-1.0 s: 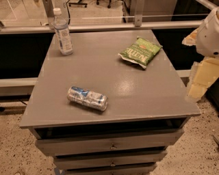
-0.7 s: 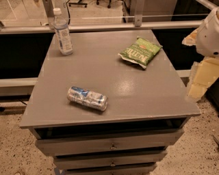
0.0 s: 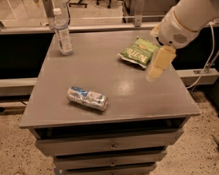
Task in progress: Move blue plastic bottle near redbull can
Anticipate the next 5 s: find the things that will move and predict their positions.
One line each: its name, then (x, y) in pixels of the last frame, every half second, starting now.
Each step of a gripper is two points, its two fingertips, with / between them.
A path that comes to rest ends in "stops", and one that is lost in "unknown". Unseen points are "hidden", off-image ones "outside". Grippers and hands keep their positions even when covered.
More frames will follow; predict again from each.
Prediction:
clear plastic bottle with blue label: (63, 33) (63, 33) (63, 33) (63, 33) (63, 33) (63, 33) (63, 34) (63, 34) (65, 34) (74, 32) (81, 34)
robot gripper: (149, 80)/(151, 33) (121, 62)/(129, 22) (105, 52)/(121, 18) (93, 48)/(114, 17) (81, 48)/(103, 21) (66, 46)/(85, 19) (58, 43)/(73, 22) (55, 41)/(64, 26) (55, 40)/(62, 28) (65, 38)/(72, 25) (72, 40)/(79, 27)

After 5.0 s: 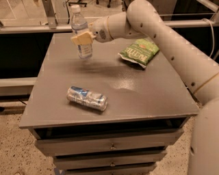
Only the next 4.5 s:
clear plastic bottle with blue label: (81, 34) (88, 42) (94, 49) (93, 55) (89, 58) (85, 60) (85, 61) (85, 61) (86, 62) (87, 61)
robot gripper: (72, 40)/(79, 27) (78, 49)/(86, 35) (83, 55)/(92, 40) (83, 61)/(92, 46) (78, 66)/(88, 48) (74, 72)/(85, 49) (74, 81)/(86, 47) (80, 80)/(95, 46) (106, 74)/(120, 41) (126, 70)/(142, 37)

